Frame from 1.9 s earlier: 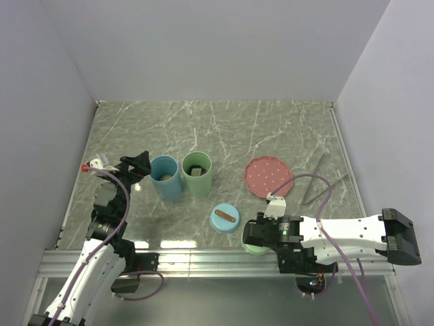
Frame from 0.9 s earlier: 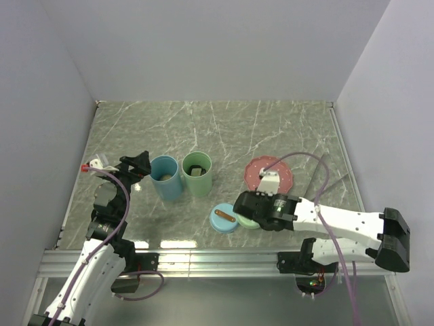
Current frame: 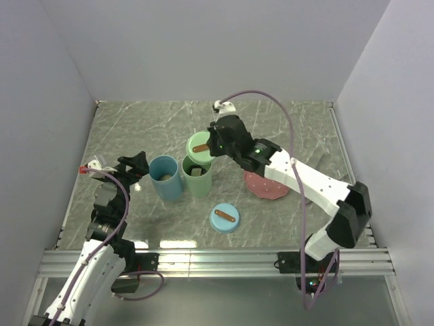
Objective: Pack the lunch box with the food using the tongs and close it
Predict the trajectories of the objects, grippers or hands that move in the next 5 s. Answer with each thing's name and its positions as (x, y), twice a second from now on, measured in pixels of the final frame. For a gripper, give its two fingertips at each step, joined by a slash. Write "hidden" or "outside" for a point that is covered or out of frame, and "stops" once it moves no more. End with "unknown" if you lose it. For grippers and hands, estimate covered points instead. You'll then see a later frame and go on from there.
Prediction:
green lid with brown handle: (202, 147) (193, 155) (194, 157) (195, 160) (196, 162) stops
robot's right gripper: (209, 143)/(209, 143) (197, 150)/(197, 150) (202, 153)/(202, 153) (199, 155)/(199, 155) (200, 157)/(200, 157) (200, 159)/(200, 159) (200, 160)/(200, 160) (199, 160)/(199, 160) (194, 161)/(202, 158) (200, 161)/(211, 158) (214, 166)/(225, 163)

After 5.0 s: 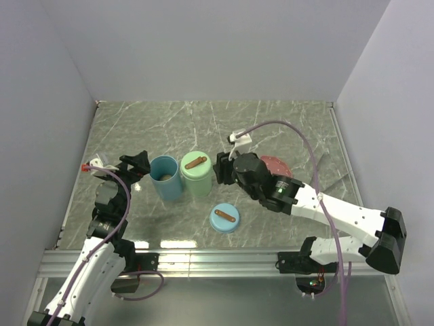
blue lid with brown handle: (224, 217) (224, 217) (224, 217) (224, 217) (226, 215) (218, 164) (164, 138) (165, 155) (163, 164) (160, 168) (158, 170)
robot's left gripper: (126, 160)/(144, 151) (126, 160)/(144, 151) (126, 160)/(145, 151) (127, 160)/(145, 151) (126, 160)/(145, 151) (122, 162)/(141, 151) (108, 165)/(127, 151) stops
robot's right gripper: (214, 166)/(225, 163) (218, 207)/(226, 202) (219, 216)/(227, 211) (220, 216)/(226, 212) (226, 212)/(227, 211) (221, 165)/(222, 165) (162, 135)/(163, 134) (165, 154)/(166, 153) (161, 160)/(162, 160) (157, 166)/(158, 165) (156, 169)/(157, 168)

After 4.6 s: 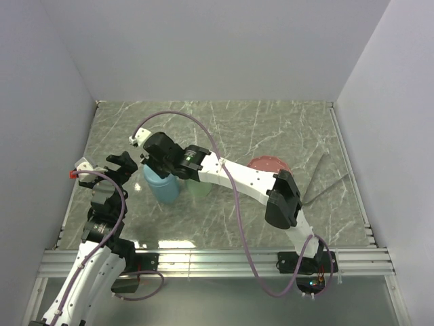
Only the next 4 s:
robot's left gripper: (106, 167)/(125, 152) (107, 166)/(125, 152) (116, 170)/(133, 157) (118, 170)/(135, 156) (116, 169)/(133, 155) (112, 168)/(129, 154) stops
robot's right gripper: (156, 168)/(157, 168) (155, 170)/(156, 169) (155, 169)/(155, 169) (154, 170)/(156, 168) (155, 178)/(162, 169) (182, 174)/(192, 164) (259, 154)/(271, 154) (283, 145)/(294, 148) (282, 146)/(293, 149)

